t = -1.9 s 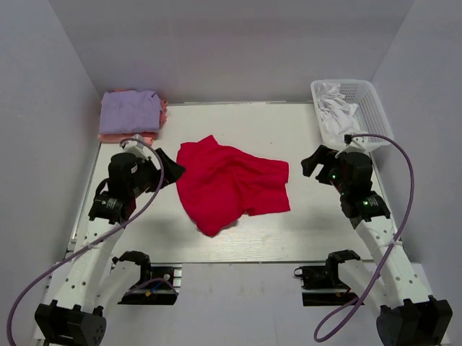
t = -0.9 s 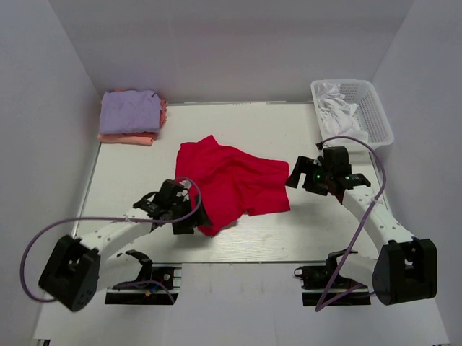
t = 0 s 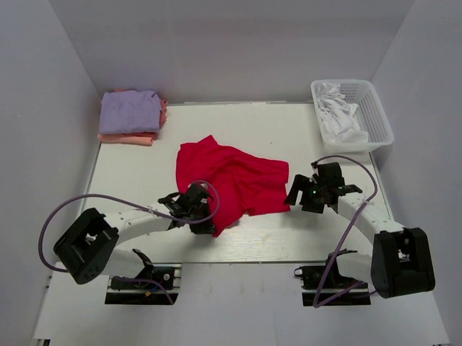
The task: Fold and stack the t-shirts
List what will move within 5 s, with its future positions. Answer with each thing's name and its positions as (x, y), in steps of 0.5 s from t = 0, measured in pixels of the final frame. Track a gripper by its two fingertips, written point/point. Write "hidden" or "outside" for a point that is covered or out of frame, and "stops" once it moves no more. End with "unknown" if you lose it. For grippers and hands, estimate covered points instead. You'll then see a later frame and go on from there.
red t-shirt: (227, 184) (227, 184) (232, 177) (236, 160) (235, 162) (239, 177) (244, 192) (243, 193) (241, 181) (240, 176) (240, 175)
robot's left gripper: (214, 231)/(216, 231) (214, 231)/(214, 231) (210, 208)/(210, 208) (182, 161)/(182, 161) (156, 127)/(156, 127) (151, 141)/(151, 141) (175, 147)/(175, 147) (195, 157)/(195, 157) (192, 133)/(192, 133) (187, 130)/(206, 126) (179, 136)/(200, 132)
robot's right gripper: (284, 202)/(302, 208) (279, 203)/(288, 205) (283, 200)/(283, 200) (313, 141)/(313, 141) (339, 116)/(339, 116) (366, 128)/(366, 128) (351, 139)/(351, 139) (315, 142)/(315, 142) (305, 126)/(305, 126) (289, 116)/(292, 117) (279, 124)/(299, 127)

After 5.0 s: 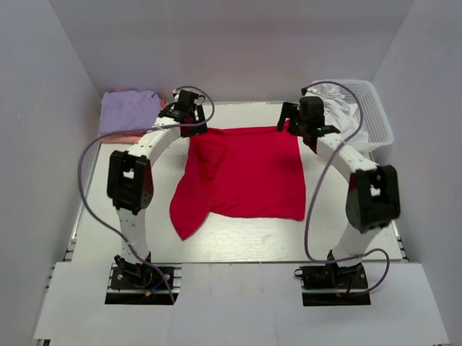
red t-shirt: (240, 175) (240, 175) (244, 180) (246, 184) (248, 187) (248, 187) (248, 186) (244, 183) (239, 179) stops
robot's left gripper: (179, 136)/(200, 132) (187, 191)/(209, 188) (195, 206)/(215, 202) (200, 197)/(223, 194) (207, 189)/(228, 190) (216, 187)/(222, 187) (208, 180)/(208, 180) (173, 167)/(173, 167) (141, 157)/(141, 157) (126, 167)/(147, 157) (183, 172)/(204, 168)
robot's right gripper: (279, 124)/(299, 127) (269, 185)/(287, 188) (273, 200)/(291, 205) (285, 205)/(304, 211) (285, 206)/(305, 211) (284, 205)/(304, 210) (284, 205)/(304, 210) (286, 205)/(306, 210) (289, 203)/(310, 209) (291, 203)/(311, 210) (294, 199)/(315, 205)

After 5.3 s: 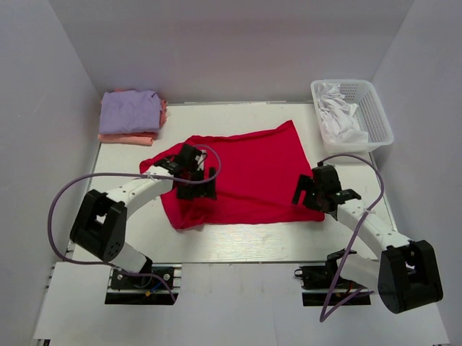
red t-shirt: (235, 179) (235, 179) (235, 179) (233, 182) (229, 188) (224, 194) stops
robot's left gripper: (193, 198)/(215, 198) (190, 206)/(209, 206) (191, 200)/(191, 200) (175, 226)/(175, 226) (172, 249)/(182, 246) (170, 238)/(195, 230) (177, 205)/(199, 199) (195, 172)/(216, 175) (200, 172)/(202, 173) (193, 155)/(193, 155) (170, 118)/(170, 118)
robot's right gripper: (294, 200)/(315, 206) (292, 202)/(313, 207) (292, 202)/(313, 207) (294, 203)/(315, 209) (295, 204)/(316, 211) (296, 203)/(317, 210) (295, 181)/(316, 187) (287, 187)/(307, 192) (287, 193)/(308, 198) (289, 195)/(310, 200) (288, 190)/(309, 194)

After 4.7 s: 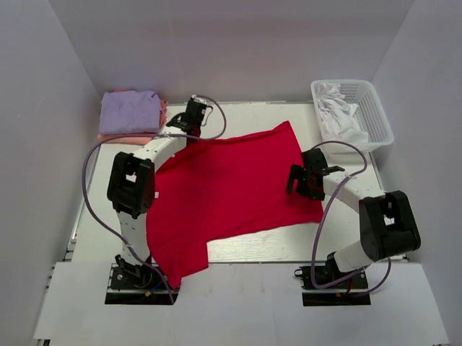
red t-shirt: (224, 193) (222, 190) (222, 190) (222, 190) (223, 188) (227, 176) (230, 165) stops
robot's left gripper: (183, 136)/(183, 136) (157, 114)/(175, 118) (159, 110)/(181, 109) (152, 190)/(174, 184) (163, 170)/(184, 165) (173, 148)/(193, 145) (181, 133)/(201, 130) (159, 216)/(180, 204) (159, 239)/(176, 223) (167, 241)/(172, 236) (170, 234)/(170, 234)
robot's right gripper: (289, 192)/(310, 197) (288, 188)/(309, 192) (289, 181)/(311, 185) (275, 167)/(295, 170) (270, 164)/(289, 167) (280, 157)/(300, 162) (280, 146)/(300, 149) (287, 172)/(308, 176) (294, 178)/(315, 183) (298, 181)/(319, 187) (307, 187)/(328, 197)

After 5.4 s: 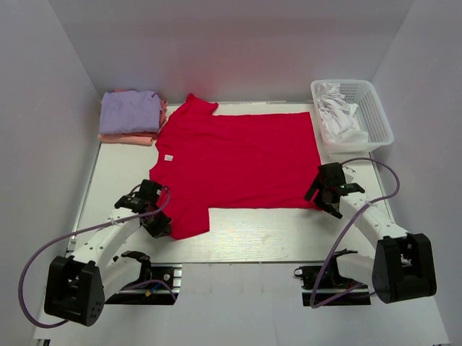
red t-shirt: (230, 165) (231, 166) (232, 167) (233, 168) (236, 158) (236, 153) (237, 150) (237, 149) (237, 150) (237, 151) (233, 153)
robot's left gripper: (170, 233)/(170, 233) (169, 230)/(169, 230) (171, 235)/(171, 235) (179, 218)/(179, 218) (188, 158)/(188, 158) (182, 139)/(182, 139) (180, 129)/(180, 129) (172, 128)/(190, 118) (172, 152)/(191, 143) (170, 176)/(189, 167) (163, 184)/(183, 175)
robot's right gripper: (311, 200)/(331, 212) (315, 207)/(324, 211) (319, 214)/(319, 214) (314, 216)/(314, 216) (312, 180)/(312, 180) (315, 167)/(315, 167) (318, 166)/(318, 166) (310, 157)/(323, 162) (298, 156)/(319, 164) (278, 164)/(296, 170) (288, 163)/(306, 170)

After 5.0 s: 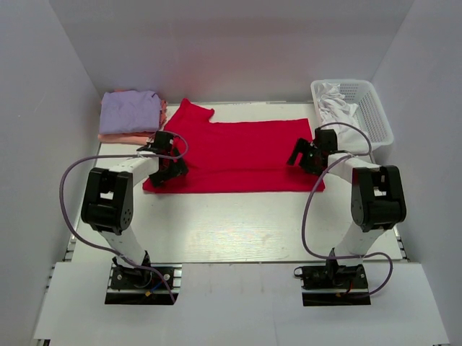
red t-shirt: (232, 154) (231, 156) (232, 162) (232, 176) (232, 191) stops
robot's left gripper: (163, 185)/(183, 175) (164, 178)/(184, 168) (157, 195)/(177, 186) (158, 230)/(176, 215) (157, 198)/(176, 181) (155, 188)/(173, 177) (170, 187)/(170, 187) (170, 173)/(174, 172) (151, 189)/(172, 179) (152, 193)/(171, 177) (157, 221)/(176, 206)
robot's right gripper: (288, 163)/(305, 170) (288, 158)/(307, 164) (285, 175)/(303, 181) (293, 199)/(312, 208) (292, 196)/(310, 203) (288, 198)/(306, 205) (288, 197)/(306, 204) (288, 197)/(306, 204) (288, 197)/(306, 203) (253, 180)/(269, 177) (199, 187)/(212, 181)

